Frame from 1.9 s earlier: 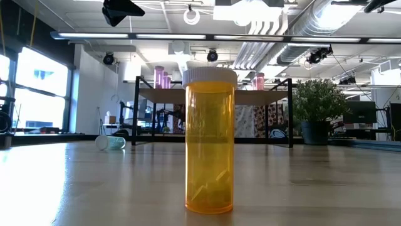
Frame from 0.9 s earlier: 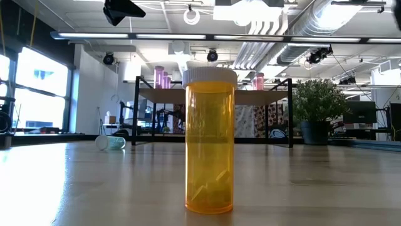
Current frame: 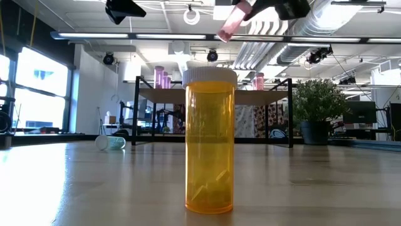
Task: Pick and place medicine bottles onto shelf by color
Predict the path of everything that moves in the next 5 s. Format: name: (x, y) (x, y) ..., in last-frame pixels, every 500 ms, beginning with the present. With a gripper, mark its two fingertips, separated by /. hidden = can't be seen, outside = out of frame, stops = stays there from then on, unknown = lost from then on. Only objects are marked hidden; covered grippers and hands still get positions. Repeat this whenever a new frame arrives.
pink medicine bottle: (234, 21) (241, 24) (266, 38) (267, 56) (267, 73) (266, 76) (266, 78) stops
robot's left gripper: (146, 14)/outside (147, 22)/(144, 7) (148, 29)/(147, 16) stops
robot's right gripper: (237, 7)/(246, 19) (240, 17)/(246, 23) (265, 33)/(269, 37) (272, 55)/(275, 57) (268, 67)/(270, 69) (267, 69)/(270, 71) (266, 71)/(268, 73) (266, 73)/(269, 75) (266, 75)/(268, 76) (264, 74)/(267, 76) (262, 74)/(265, 76)

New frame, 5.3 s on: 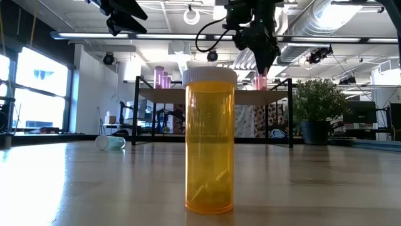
robot's left gripper: (147, 32)/(147, 19) (147, 32)/(147, 19) (147, 32)/(147, 19) (144, 33)/(145, 20) (130, 44)/(128, 33) (130, 45)/(126, 34) (118, 47)/(115, 32) (108, 66)/(110, 52) (93, 91)/(97, 80) (98, 109)/(109, 99) (102, 128)/(117, 120)
robot's right gripper: (261, 75)/(264, 77) (262, 75)/(266, 77) (260, 70)/(264, 72) (250, 47)/(255, 50) (243, 22)/(251, 28) outside/(259, 7) outside/(288, 6) (301, 8)/(304, 20) (245, 36)/(253, 43) (229, 43)/(233, 49) (231, 52)/(235, 57)

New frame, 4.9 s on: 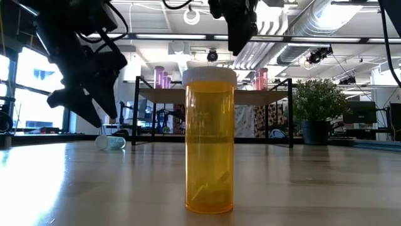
teal medicine bottle: (110, 143) (110, 143) (108, 143) (109, 122) (109, 102) hidden hidden hidden hidden hidden hidden
robot's left gripper: (100, 125)/(114, 118) (99, 139)/(115, 134) (96, 148)/(110, 146) (98, 148)/(104, 146) (102, 109)/(100, 107) (135, 50)/(129, 51) (157, 7)/(150, 13) outside outside stops
robot's right gripper: (231, 51)/(235, 56) (231, 53)/(235, 57) (231, 53)/(235, 57) (225, 51)/(228, 56) (213, 30)/(214, 42) (204, 1)/(204, 21) outside outside outside outside outside

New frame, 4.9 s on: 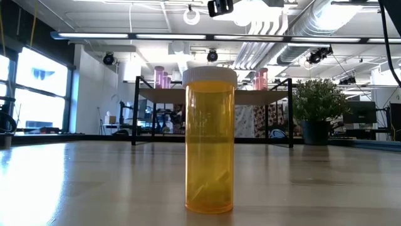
teal medicine bottle: hidden hidden hidden hidden hidden hidden hidden (236, 10) (220, 41) hidden hidden
robot's left gripper: outside outside outside outside outside/(174, 0) outside outside (156, 4)/(161, 2) (149, 5)/(153, 4) (140, 1)/outside outside
robot's right gripper: outside outside outside (192, 14)/(195, 22) (201, 6)/(202, 12) outside outside (232, 6)/(235, 11) (218, 41)/(223, 43) (198, 60)/(204, 62) (190, 74)/(196, 76)

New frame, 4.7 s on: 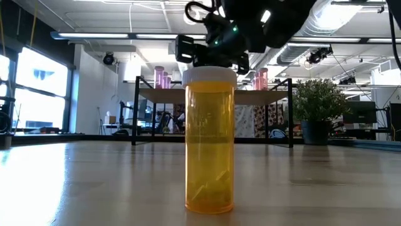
robot's left gripper: outside outside outside outside outside outside (134, 6)/outside (134, 16)/(132, 2) (124, 4)/outside outside outside
robot's right gripper: (194, 68)/(201, 69) (192, 79)/(197, 80) (194, 84)/(200, 85) (192, 85)/(201, 87) (191, 81)/(203, 84) (198, 59)/(210, 62) (215, 14)/(225, 26) outside/(222, 5) outside outside outside/(197, 23)

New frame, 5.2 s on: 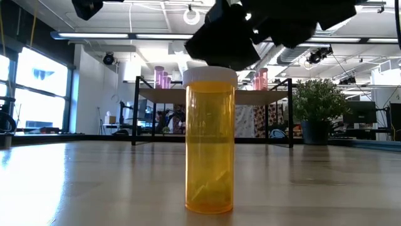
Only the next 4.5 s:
amber medicine bottle: (210, 139) (210, 139) (210, 139) (210, 139) (210, 139) (203, 139) (177, 108) (156, 66) (189, 56) (222, 47)
robot's right gripper: (247, 2)/(199, 46) (244, 74)/(195, 102) (238, 71)/(190, 97) (237, 70)/(194, 94) (231, 75)/(200, 92) (225, 77)/(198, 92) (170, 47)/(163, 64) (154, 36)/(160, 48) (188, 32)/(196, 39) (223, 25)/(230, 29)

